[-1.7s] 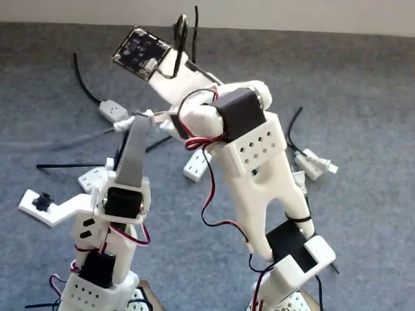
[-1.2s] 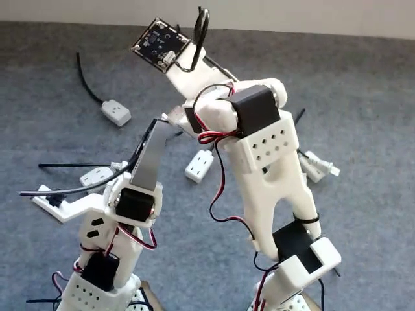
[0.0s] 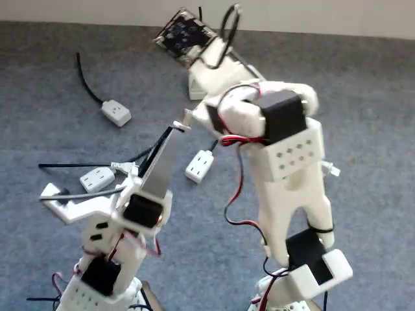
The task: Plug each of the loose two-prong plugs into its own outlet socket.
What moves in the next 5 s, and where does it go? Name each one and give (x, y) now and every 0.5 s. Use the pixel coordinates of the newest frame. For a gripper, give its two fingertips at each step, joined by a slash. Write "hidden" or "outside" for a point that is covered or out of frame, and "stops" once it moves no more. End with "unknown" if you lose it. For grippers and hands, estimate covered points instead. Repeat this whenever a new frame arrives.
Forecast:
white two-prong plug with black cord: (180, 126) hidden hidden hidden hidden (200, 174) (196, 168) stops
left gripper: (171, 127)/(180, 130) (155, 130)/(166, 133) (139, 134)/(151, 137) (143, 143)/(155, 147) (176, 162)/(187, 168) (194, 170)/(204, 177) (191, 165)/(202, 172) (192, 163)/(203, 169) (192, 161)/(204, 166) (191, 163)/(203, 169) (193, 163)/(205, 169)
right gripper: (215, 107)/(220, 113) (247, 104)/(253, 110) (279, 102)/(285, 107) (298, 100)/(305, 105) stops

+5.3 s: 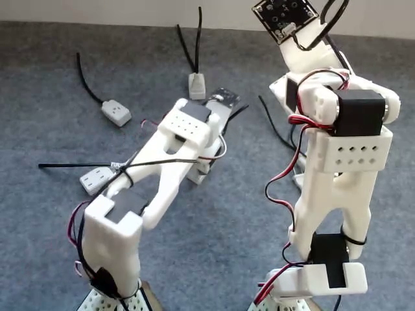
white two-prong plug with black cord: (200, 165) hidden hidden hidden hidden (176, 85) stops
white outlet socket with black cord: (200, 168) (199, 149) (198, 130) (196, 111) (178, 84) (176, 88) stops
left gripper: (195, 163)/(206, 169) (192, 145)/(204, 150) (190, 127)/(202, 132) (188, 109)/(200, 113) (169, 79)/(183, 82) (150, 67)/(174, 73) (84, 41)/(118, 39) (70, 111)/(101, 114) (75, 155)/(102, 169) (83, 171)/(104, 189) (86, 174)/(98, 194)

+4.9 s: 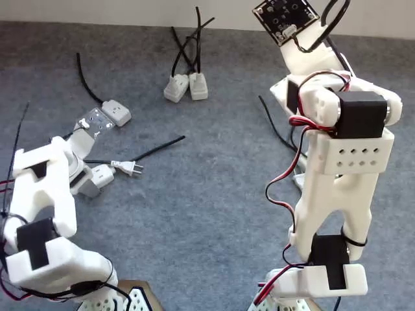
white outlet socket with black cord: (97, 178) (97, 177) (97, 177) (98, 181) (128, 190) (142, 209) (150, 220) stops
white two-prong plug with black cord: (126, 167) (126, 166) (126, 166) (128, 171) (159, 172) (173, 186) (181, 192) (181, 192) (181, 192) (183, 191) (186, 186)
left gripper: (86, 174)/(98, 194) (87, 174)/(99, 192) (90, 172)/(102, 189) (90, 176)/(102, 191) (119, 186)/(136, 196) (132, 207)/(152, 213) (139, 214)/(161, 221) (149, 194)/(158, 208) (162, 181)/(163, 198) (176, 179)/(176, 195) (181, 178)/(181, 193)

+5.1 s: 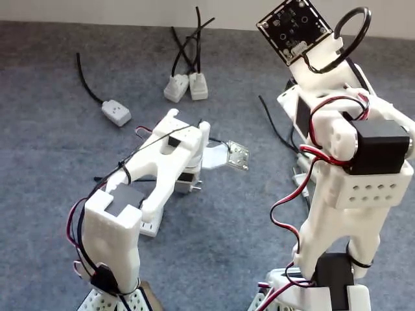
white two-prong plug with black cord: (186, 185) (186, 186) (186, 187) (192, 173) (206, 137) (200, 105) hidden hidden hidden (238, 130) (231, 124)
left gripper: (182, 178)/(182, 193) (182, 180)/(181, 195) (183, 181)/(182, 196) (188, 168)/(190, 179) (196, 135)/(207, 141) (192, 103)/(210, 105) (196, 97)/(214, 102) (202, 98)/(217, 107) (212, 104)/(227, 116) (232, 125)/(249, 136) (224, 125)/(240, 135)
right gripper: (296, 97)/(302, 101) (296, 97)/(302, 101) (296, 97)/(302, 101) (296, 97)/(302, 101) (296, 97)/(302, 101) (303, 91)/(310, 95) (279, 97)/(285, 102) (246, 107)/(253, 112) (225, 112)/(231, 117) (241, 103)/(247, 108) (239, 114)/(246, 119)

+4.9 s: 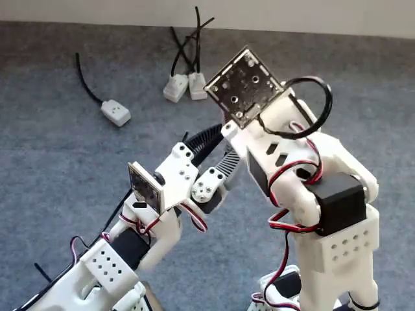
white two-prong plug with black cord: (232, 126) (228, 119) (207, 143) (202, 162) (207, 178) (231, 173) (238, 168) (238, 167) hidden hidden (239, 157)
left gripper: (225, 124)/(241, 137) (220, 126)/(237, 128) (220, 128)/(228, 130) (212, 146)/(218, 149) (200, 176)/(206, 181) (206, 177)/(213, 182) (207, 174)/(216, 181) (215, 171)/(226, 184) (221, 173)/(231, 190) (223, 162)/(233, 178) (225, 155)/(233, 169)
right gripper: (235, 120)/(241, 124) (257, 93)/(263, 97) (272, 91)/(279, 95) (278, 90)/(285, 94) (279, 90)/(285, 94) (279, 90)/(285, 94) (280, 90)/(286, 94) (309, 89)/(315, 92) (318, 87)/(325, 90) stops

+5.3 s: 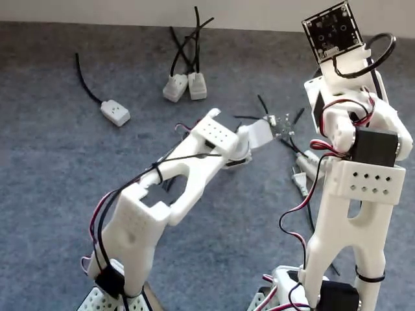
left gripper: (227, 154)/(233, 167) (231, 152)/(236, 165) (230, 149)/(236, 161) (227, 131)/(236, 140) (227, 134)/(237, 143) (219, 124)/(232, 130) (212, 115)/(226, 118) (207, 110)/(223, 113) (204, 110)/(220, 113) stops
right gripper: (319, 87)/(326, 90) (319, 87)/(326, 90) (320, 86)/(327, 90) (326, 84)/(332, 87) (328, 83)/(335, 86) (307, 86)/(314, 89) (286, 89)/(292, 93) (267, 93)/(274, 97) (250, 98)/(256, 102) (233, 102)/(239, 106) (219, 120)/(226, 124)

